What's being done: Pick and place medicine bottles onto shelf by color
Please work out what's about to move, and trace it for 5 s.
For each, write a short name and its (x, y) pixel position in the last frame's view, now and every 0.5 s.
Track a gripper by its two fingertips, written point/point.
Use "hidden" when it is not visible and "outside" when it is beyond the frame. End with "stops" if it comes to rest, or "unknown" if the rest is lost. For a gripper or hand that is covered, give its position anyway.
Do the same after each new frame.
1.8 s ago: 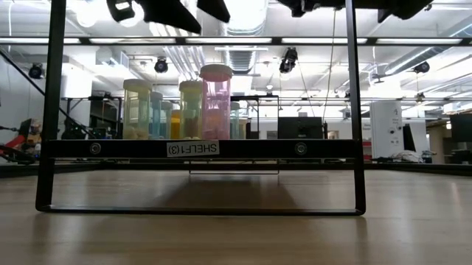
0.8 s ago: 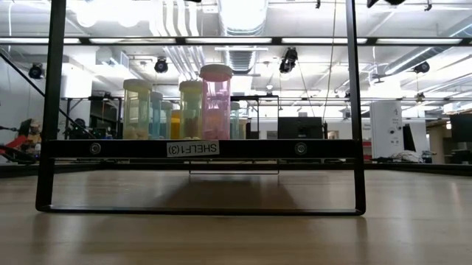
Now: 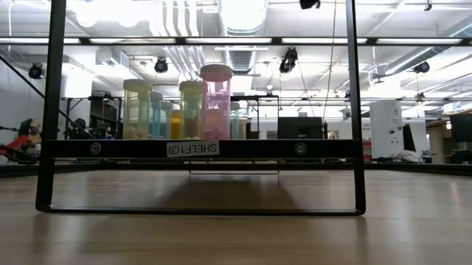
robot's right gripper: outside outside outside outside outside outside outside outside outside (229, 0)/(229, 0) (246, 34)/(246, 34)

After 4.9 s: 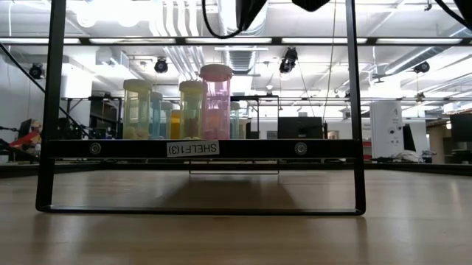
pink medicine bottle: (215, 104) (213, 103) (212, 103) (207, 103) (199, 102) (192, 101) stops
robot's right gripper: (244, 28)/(244, 28) (241, 53)/(241, 54) (243, 73)/(243, 73) (240, 81)/(240, 81) (215, 77)/(215, 77) (221, 79)/(221, 80) (203, 71)/(203, 71) outside outside outside outside

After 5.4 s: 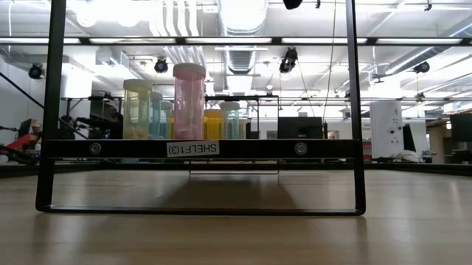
robot's right gripper: outside outside outside outside (250, 9)/(250, 9) outside outside (244, 6)/(244, 6) (241, 46)/(241, 46) (223, 63)/(223, 63) (224, 72)/(224, 72)

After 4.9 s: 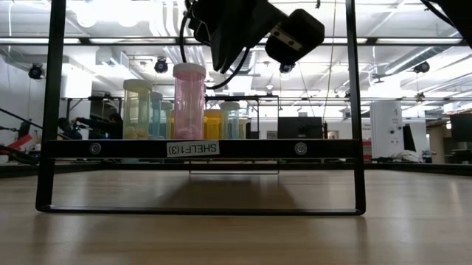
pink medicine bottle: (189, 102) (184, 102) (182, 102) (184, 102) (184, 102) (179, 102) (167, 100) stops
robot's right gripper: (222, 68)/(222, 68) (198, 76)/(198, 76) (214, 82)/(214, 82) (234, 96)/(234, 96) (215, 95)/(215, 95) (204, 97)/(204, 97) (189, 93)/(189, 93) (192, 94)/(192, 94) (193, 39)/(193, 39) outside outside

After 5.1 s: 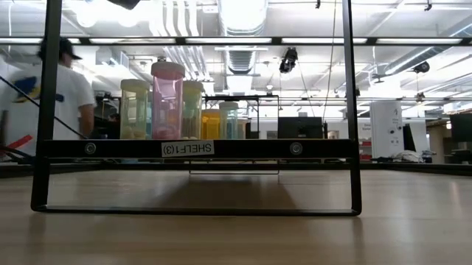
robot's right gripper: outside outside outside outside outside outside outside outside (211, 13)/(211, 13) (216, 57)/(216, 57) (203, 75)/(203, 75)

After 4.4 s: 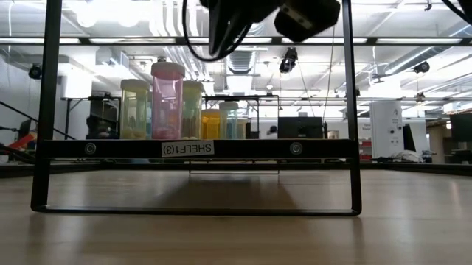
pink medicine bottle: (167, 102) (166, 102) (164, 102) (155, 101) (142, 99) (137, 100) (132, 100) (126, 101) (115, 100) (108, 100) (107, 100)
robot's right gripper: (216, 50)/(216, 50) (211, 74)/(211, 74) (188, 79)/(188, 79) (196, 85)/(196, 85) (171, 82)/(171, 82) (161, 76)/(161, 76) (162, 84)/(162, 84) (156, 85)/(156, 85) (151, 90)/(151, 90) (139, 86)/(139, 86) (182, 37)/(182, 37)

